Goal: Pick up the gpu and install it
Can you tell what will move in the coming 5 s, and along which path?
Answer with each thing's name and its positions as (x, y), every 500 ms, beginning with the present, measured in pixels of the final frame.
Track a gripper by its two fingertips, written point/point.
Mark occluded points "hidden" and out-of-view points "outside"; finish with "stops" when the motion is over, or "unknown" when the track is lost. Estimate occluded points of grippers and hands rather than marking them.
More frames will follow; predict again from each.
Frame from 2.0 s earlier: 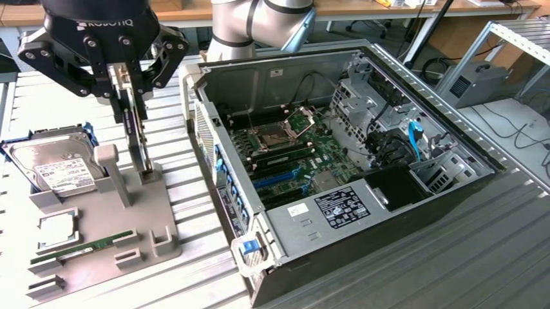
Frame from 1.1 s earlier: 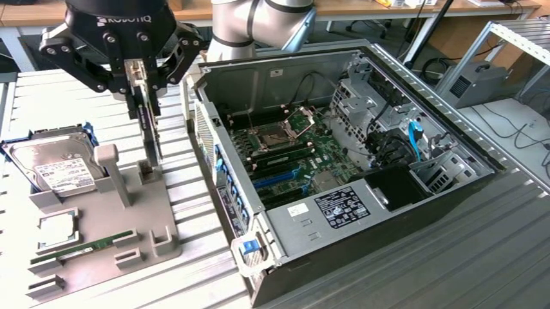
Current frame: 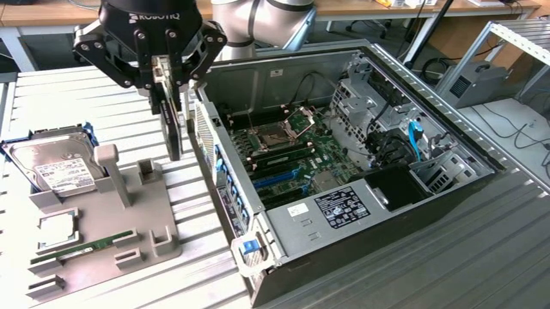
graphics card: (169, 111) (179, 109) (186, 107) (190, 106) (193, 106) (197, 105) (200, 105) (203, 104) (205, 103) (234, 99) (255, 96)
gripper: (175, 104)/(160, 107) (187, 102)/(172, 104) (192, 101)/(178, 103) (197, 100)/(182, 102) (200, 99)/(185, 101) (202, 99)/(188, 101) (205, 98)/(191, 100) (208, 97)/(194, 99) (210, 97)/(196, 99) (222, 94)/(208, 96) (263, 87)/(251, 88)

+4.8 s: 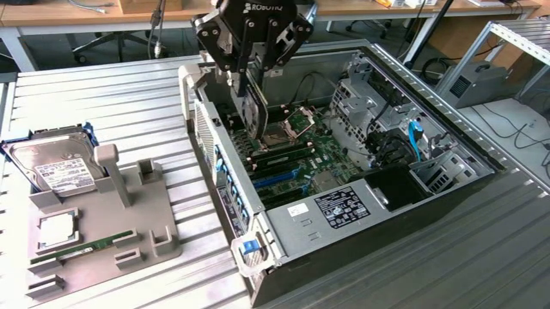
graphics card: (251, 97) (262, 95) (272, 93) (275, 92) (277, 92) (278, 91) (281, 90) (283, 90) (286, 89) (289, 89) (296, 87)
gripper: (250, 89)/(238, 91) (272, 85)/(260, 87) (276, 85)/(264, 86) (279, 84)/(267, 86) (280, 84)/(269, 85) (282, 83)/(270, 85) (284, 83)/(273, 84) (289, 82)/(277, 84) (292, 82)/(280, 83) (295, 81)/(284, 82) (298, 80)/(288, 81)

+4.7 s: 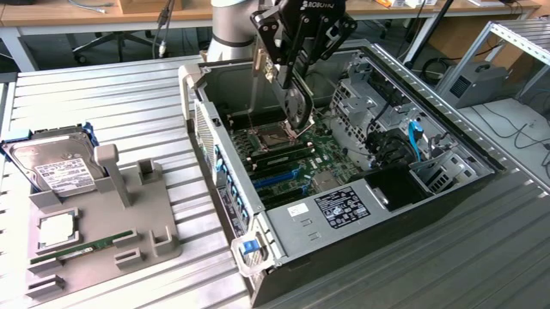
graphics card: (290, 88) (300, 86) (310, 83) (320, 81) (330, 79) (337, 77) (345, 76) (352, 74) (358, 73) stops
gripper: (296, 81)/(285, 82) (301, 80)/(290, 81) (315, 77)/(305, 78) (331, 74)/(322, 75) (340, 73)/(331, 74) (348, 71)/(339, 72) (357, 70)/(349, 71) (364, 69)/(355, 70) (368, 68)/(360, 69) stops

